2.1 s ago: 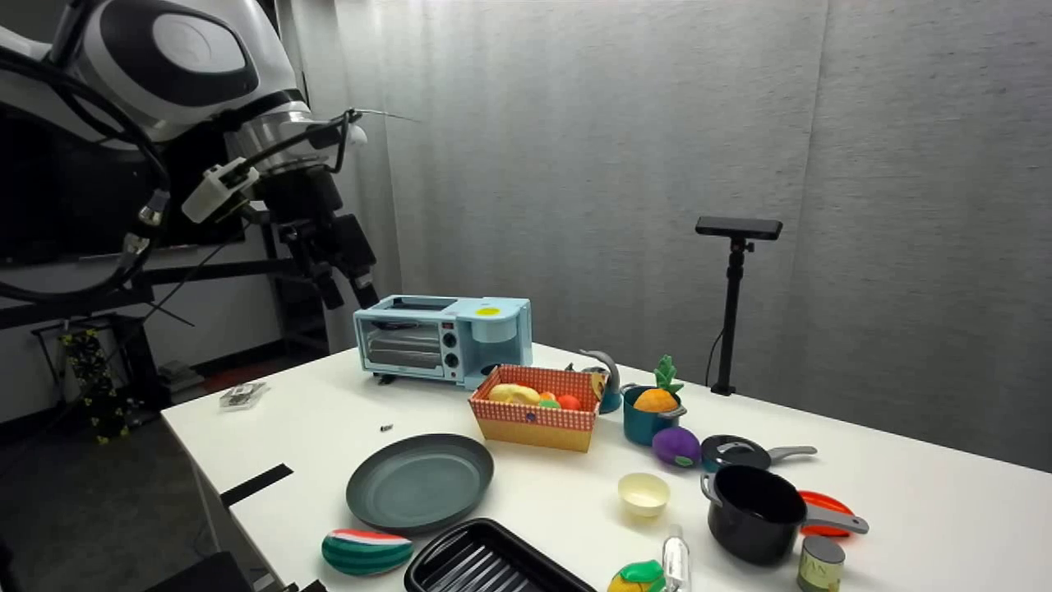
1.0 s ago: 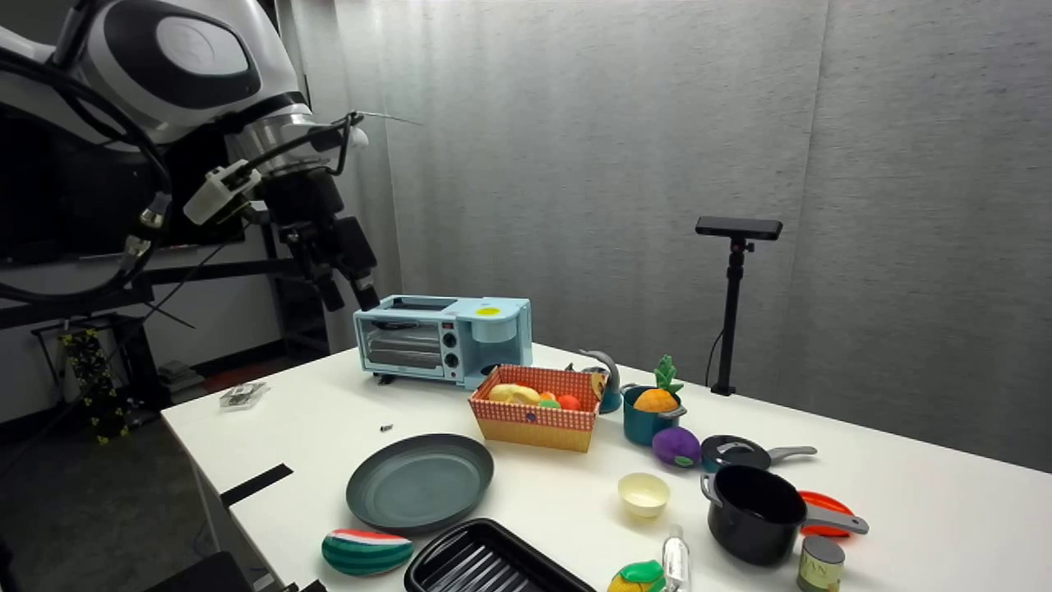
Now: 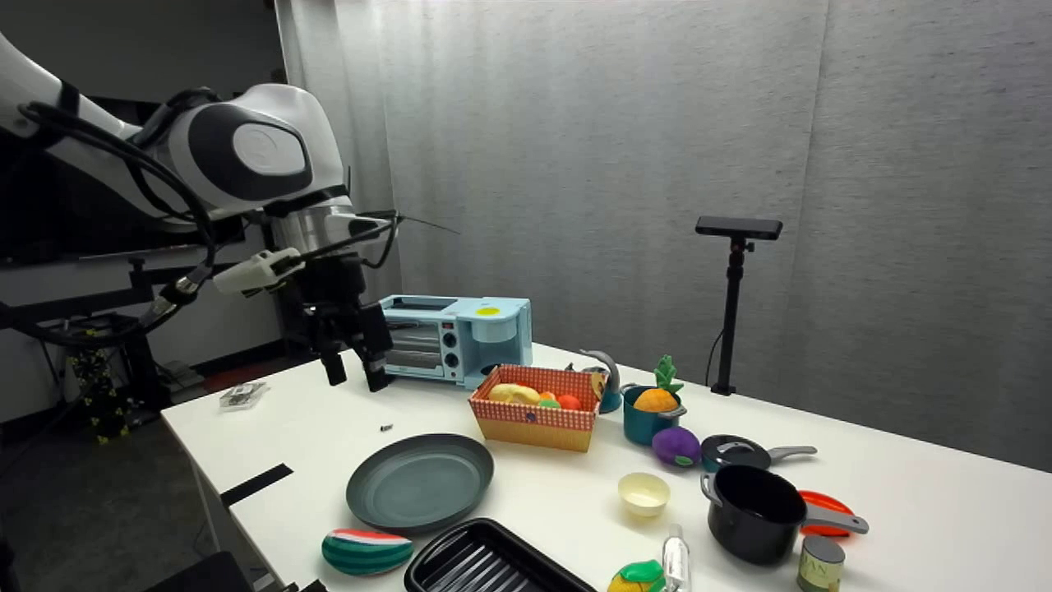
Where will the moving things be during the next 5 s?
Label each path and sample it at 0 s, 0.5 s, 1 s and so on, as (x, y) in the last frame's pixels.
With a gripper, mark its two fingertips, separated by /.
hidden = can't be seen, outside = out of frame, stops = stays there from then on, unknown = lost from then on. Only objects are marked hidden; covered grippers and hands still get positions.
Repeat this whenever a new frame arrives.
gripper: (377, 388)/(341, 382) (392, 434)/(351, 423) (423, 442)/(383, 429) (454, 456)/(414, 440) (486, 461)/(447, 444) (513, 457)/(475, 439) (537, 466)/(499, 447) (570, 480)/(531, 461) (582, 481)/(542, 462) (602, 482)/(562, 462) (619, 486)/(579, 467)

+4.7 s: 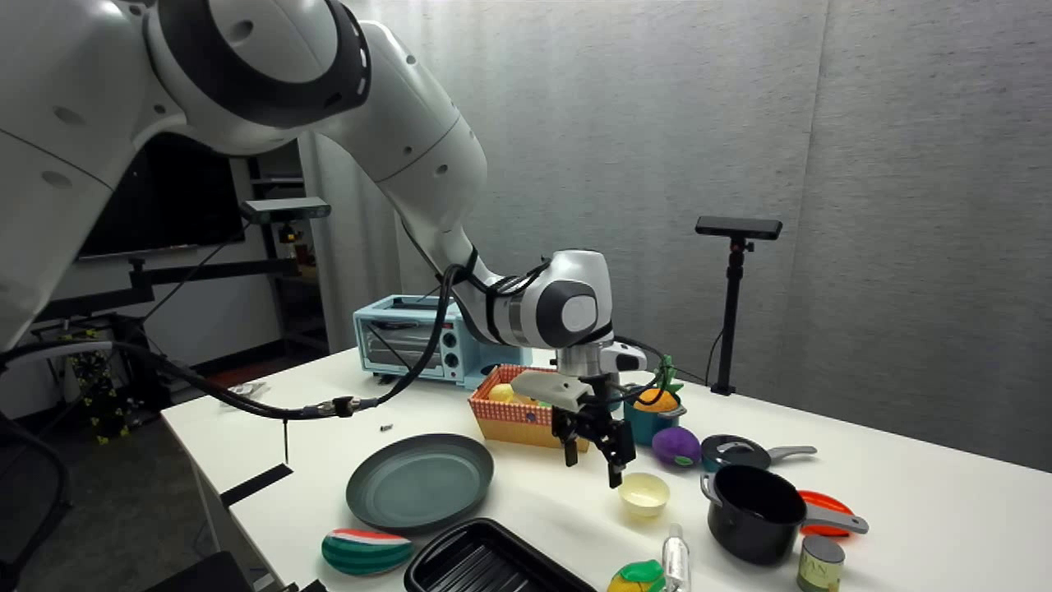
small cream bowl: (643, 495) (643, 495) (643, 495) (642, 495) (641, 495) (639, 495) (636, 497) (588, 470) (539, 463) (489, 458) (439, 452)
gripper: (613, 486)/(573, 466) (622, 486)/(582, 466) (635, 491)/(595, 471) (641, 499)/(602, 479) (641, 504)/(602, 484) (628, 508)/(610, 499) (618, 493)/(616, 492) (575, 468)/(574, 467) (518, 446)/(516, 445) (472, 441)/(470, 440) (418, 454)/(416, 454)

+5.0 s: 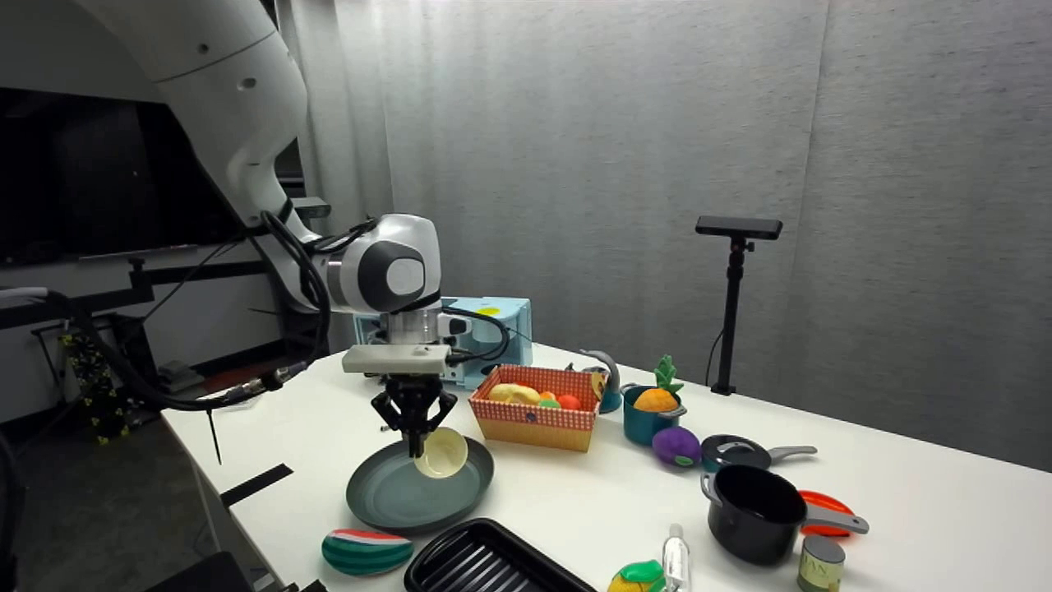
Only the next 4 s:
small cream bowl: (439, 452) (409, 471) (399, 487) (406, 502) stops
gripper: (418, 454)/(416, 454) (384, 474)/(381, 474) (374, 491)/(371, 491) (383, 507)/(380, 508) (390, 511)/(387, 511) (397, 508)/(379, 512) (411, 498)/(361, 507) (418, 469)/(361, 474) (422, 444)/(364, 445)

